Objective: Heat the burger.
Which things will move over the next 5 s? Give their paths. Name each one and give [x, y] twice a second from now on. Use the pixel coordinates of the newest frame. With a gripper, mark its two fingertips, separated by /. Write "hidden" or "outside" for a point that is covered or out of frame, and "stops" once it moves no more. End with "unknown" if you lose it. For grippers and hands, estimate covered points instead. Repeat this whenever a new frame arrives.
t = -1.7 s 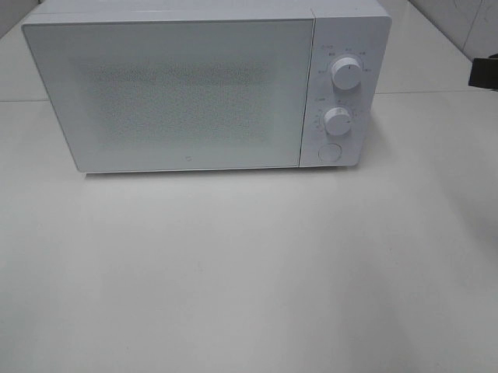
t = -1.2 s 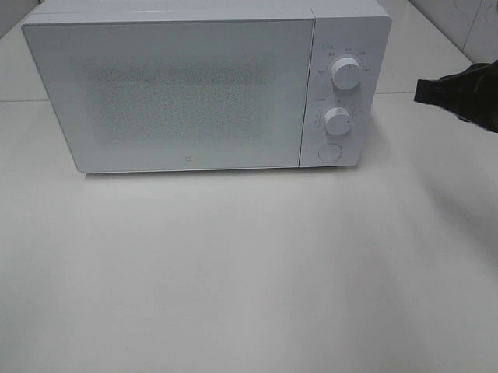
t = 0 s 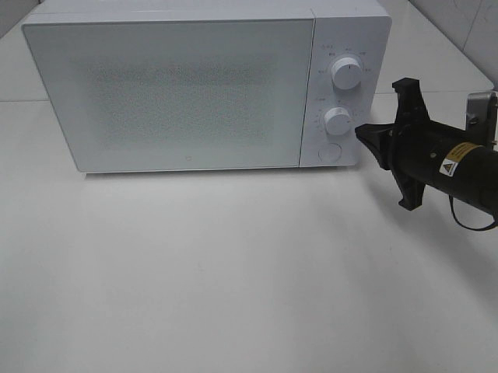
white microwave door: [179, 96] [179, 96] [179, 96] [179, 96] [179, 96] [179, 96] [177, 100] [167, 117] [157, 134] [115, 160] [95, 168]
right gripper: [356, 134]/[356, 129] [350, 145]/[350, 140] [338, 145]/[338, 140] [336, 153]/[336, 148] [332, 159]/[332, 154] [325, 156]/[325, 151] [320, 155]/[320, 151] [320, 155]/[320, 151] [320, 155]/[320, 151] [336, 141]/[336, 137] [335, 163]/[336, 159]

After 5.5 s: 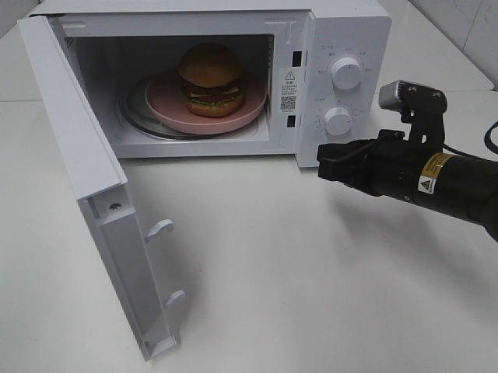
right gripper: [320, 171]/[319, 152] [327, 194]/[329, 166] [343, 193]/[356, 165] [360, 191]/[383, 164] [369, 197]/[402, 169] [349, 227]/[379, 195] [317, 225]/[322, 197] [288, 216]/[279, 191] [261, 203]/[246, 179] [234, 189]/[213, 167] [222, 180]/[201, 157]

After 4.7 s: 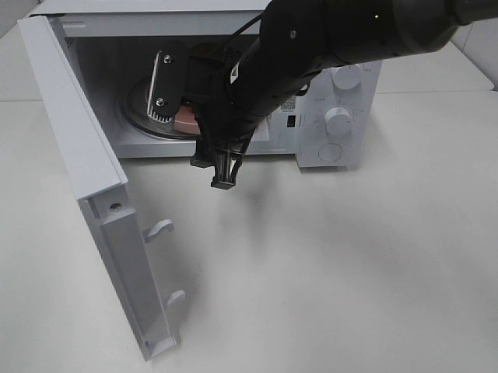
right gripper: [223, 184]/[200, 162] [221, 177]/[201, 153] [218, 171]/[200, 145] [215, 172]/[197, 148] [218, 181]/[202, 157] [227, 180]/[213, 157] [223, 171]/[209, 148] [218, 171]/[204, 146] [219, 168]/[205, 143] [226, 161]/[212, 136] [223, 172]/[210, 146]

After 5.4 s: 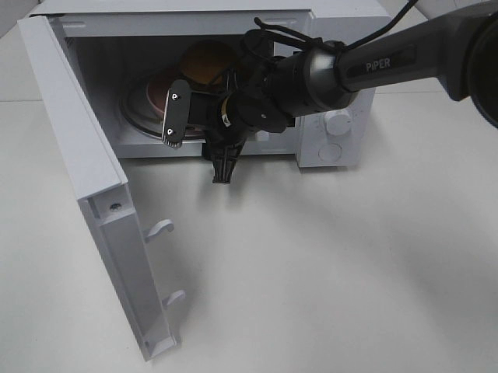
pink plate: [206, 101] [206, 99] [204, 96] [203, 108] [198, 108] [204, 129] [234, 156] [283, 179] [331, 196] [379, 214] [423, 226]
burger: [212, 78] [212, 78] [212, 76] [210, 87] [205, 84] [209, 104] [234, 132] [284, 157] [337, 176] [390, 195] [437, 209]
right gripper: [221, 180]/[209, 155] [219, 176]/[209, 138] [219, 180]/[211, 140] [238, 192]/[220, 151] [261, 194]/[233, 152] [295, 218]/[260, 175] [348, 250]/[300, 203] [406, 290]/[352, 236] [428, 317]/[378, 257] [449, 345]/[405, 278] [460, 358]/[426, 289]

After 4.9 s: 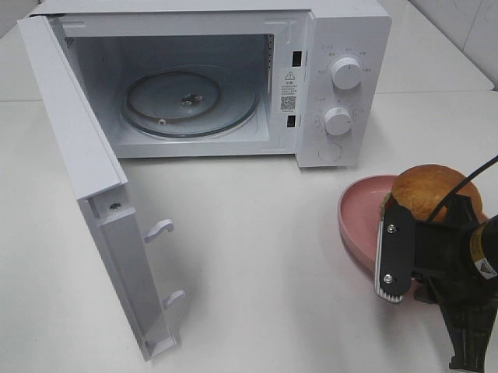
pink plate: [417, 228] [446, 221] [468, 216] stops
burger: [432, 210] [457, 205] [476, 200] stops
right gripper: [465, 367]/[426, 295] [438, 321]/[426, 263] [414, 281]/[424, 235] [406, 263]/[417, 227] [396, 181]/[411, 200] [429, 137]/[443, 182] outside outside outside outside outside

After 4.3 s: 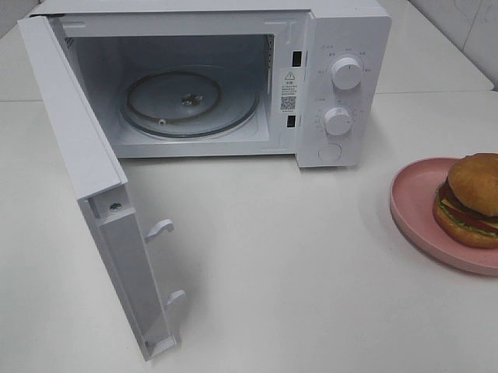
white microwave door: [95, 168] [95, 168] [95, 168] [95, 168] [95, 168] [144, 146] [159, 125] [173, 105] [179, 96] stops
left gripper: outside outside outside outside [10, 152]/[9, 141] [103, 156]/[88, 124] [167, 139]/[151, 107] [231, 123]/[215, 89] [276, 112]/[256, 83] [266, 119]/[238, 104] [195, 121]/[164, 125]

